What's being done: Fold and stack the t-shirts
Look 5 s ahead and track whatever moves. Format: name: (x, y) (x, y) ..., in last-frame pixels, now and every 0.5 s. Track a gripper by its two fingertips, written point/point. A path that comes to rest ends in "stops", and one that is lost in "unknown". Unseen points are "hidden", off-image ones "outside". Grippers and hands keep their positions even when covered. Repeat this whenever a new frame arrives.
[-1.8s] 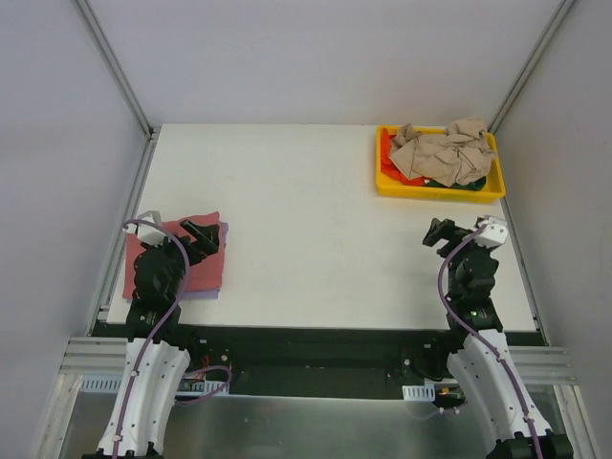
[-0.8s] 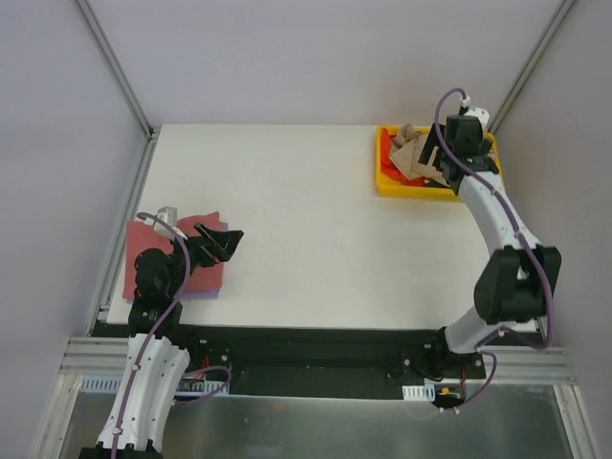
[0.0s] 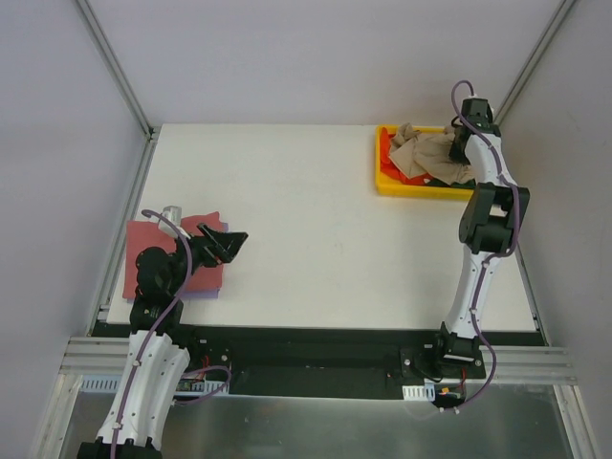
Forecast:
tan t-shirt: (441, 155) (430, 115) (368, 162) (319, 202) (316, 229) (346, 230) stops
robot's left gripper: (225, 235)/(245, 232) (230, 239)/(247, 237) (231, 244)/(248, 242) (229, 254)/(247, 247) (225, 260)/(244, 247) (249, 275)/(274, 266) (260, 274)/(282, 268) (273, 268)/(274, 268) (271, 263)/(271, 263) (266, 260)/(266, 260) (261, 257)/(262, 257)
robot's right gripper: (462, 161)/(462, 162) (464, 102)/(465, 103) (405, 88)/(406, 88) (336, 136)/(338, 135) (366, 170)/(367, 170) (418, 215)/(452, 231) (368, 259)/(400, 251) (364, 264)/(392, 248) (364, 266)/(384, 249) (380, 270)/(396, 257) (390, 263)/(390, 263)

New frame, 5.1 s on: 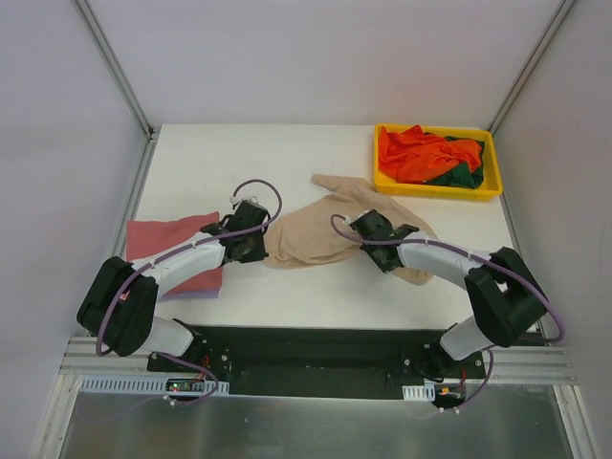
tan t-shirt: (349, 228) (342, 216) (354, 215) (342, 245) (331, 262) stops
robot's left gripper: (261, 256)/(261, 256) (240, 202)/(241, 202) (143, 155)/(143, 154) (184, 147)/(185, 147) (224, 191)/(258, 187) (273, 293)/(302, 299) (286, 298)/(309, 301) (296, 300)/(311, 302) (296, 295)/(311, 297) (297, 290)/(301, 291) (300, 289)/(301, 289)
robot's right gripper: (392, 260)/(392, 260) (462, 197)/(462, 197) (571, 157)/(572, 157) (500, 175)/(500, 175) (458, 224)/(458, 224) (455, 235)/(455, 235) (454, 236)/(454, 236) stops

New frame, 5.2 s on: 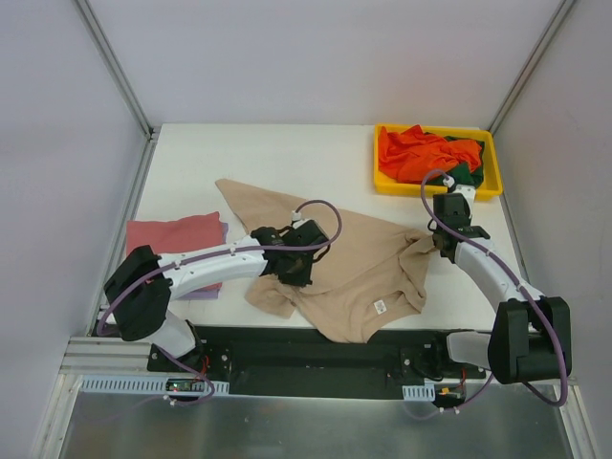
tan t-shirt: (331, 262) (338, 264) (331, 188) (327, 209) (326, 241) (325, 272) (324, 273) (326, 273) (330, 266) (331, 261) (331, 261)
robot's left gripper: (303, 284)/(304, 284) (277, 204)/(277, 204) (177, 108)/(178, 108) (109, 127)/(110, 127) (211, 110)/(211, 110) (215, 172)/(246, 162) (231, 209)/(263, 199) (258, 232)/(288, 226) (264, 224)/(293, 217) (250, 196)/(280, 189) (222, 162)/(248, 166)
robot's right gripper: (454, 241)/(454, 241) (454, 200)/(454, 200) (518, 128)/(518, 128) (610, 155)/(610, 155) (465, 100)/(466, 100) (403, 160)/(434, 157) (393, 242)/(423, 248) (388, 254)/(416, 264) (402, 217)/(430, 224) (404, 202)/(434, 207) (382, 217)/(405, 202)

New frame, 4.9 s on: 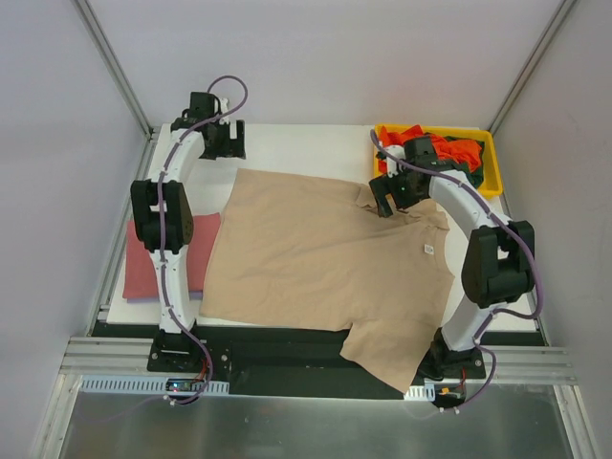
tan t-shirt: (331, 261) (331, 261) (331, 261) (331, 261) (331, 261) (331, 257) (331, 253) (331, 256) (332, 266) (332, 274) (333, 278)
robot's left gripper: (219, 157)/(246, 156) (233, 152)/(254, 162) (240, 165)/(251, 168) (247, 168)/(247, 168) (247, 172)/(247, 172) (244, 156)/(245, 156) (240, 147)/(240, 147) (243, 160)/(243, 160) (241, 191)/(241, 191) (230, 208)/(231, 209) (225, 214)/(226, 214)
robot's right gripper: (381, 214)/(406, 201) (387, 219)/(410, 204) (388, 218)/(410, 203) (390, 216)/(412, 200) (390, 214)/(399, 205) (413, 177)/(413, 177) (420, 134)/(420, 134) (419, 144)/(419, 144) (420, 188)/(420, 188) (425, 218)/(425, 218) (426, 251)/(428, 249)

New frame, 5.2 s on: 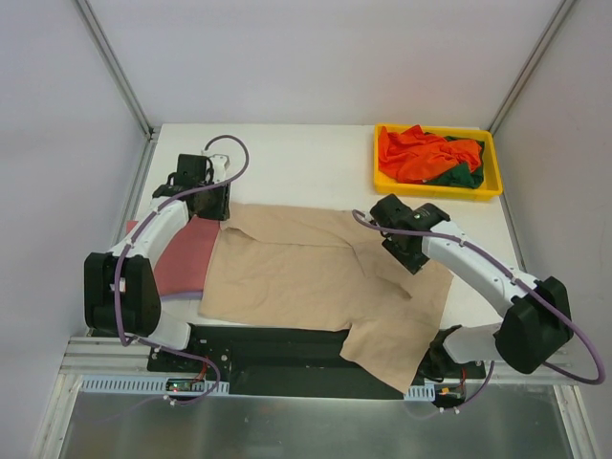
tan t-shirt: (333, 278) (333, 278) (333, 278) (333, 278) (344, 273) (359, 265) stops
robot's left gripper: (220, 213)/(229, 214) (232, 199)/(261, 200) (248, 231)/(278, 230) (241, 240)/(271, 239) (251, 218)/(281, 217) (257, 224)/(285, 223) (246, 222)/(277, 218) (229, 301)/(261, 293) (225, 314)/(241, 308) (231, 310)/(236, 307) (234, 307)/(235, 307)
robot's right gripper: (421, 266)/(432, 254) (401, 243)/(438, 235) (399, 250)/(431, 263) (402, 256)/(431, 269) (422, 247)/(448, 261) (439, 233)/(466, 247) (424, 240)/(457, 254) (392, 298)/(428, 300) (393, 303)/(428, 305) (392, 307)/(427, 308) (385, 337)/(417, 329)

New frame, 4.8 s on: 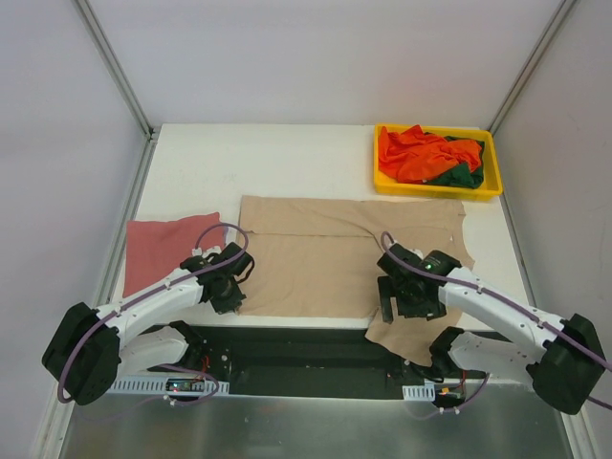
tan t-shirt: (359, 265) (359, 264) (359, 264) (360, 262) (357, 250) (355, 243) stops
robot's left gripper: (234, 308)/(235, 307) (235, 307)/(235, 307) (235, 306)/(235, 306) (238, 296)/(239, 296) (241, 271)/(241, 271) (238, 262)/(238, 262) (230, 255)/(243, 247) (244, 241)/(275, 228) (261, 255)/(291, 247) (255, 258)/(285, 250) (252, 260)/(283, 253)
robot's right gripper: (391, 321)/(426, 317) (379, 348)/(402, 342) (392, 348)/(396, 347) (399, 316)/(399, 316) (412, 269)/(412, 269) (414, 245)/(414, 245) (403, 228)/(407, 226) (402, 244)/(423, 233) (389, 267)/(404, 259) (413, 246)/(413, 246) (423, 205)/(450, 194)

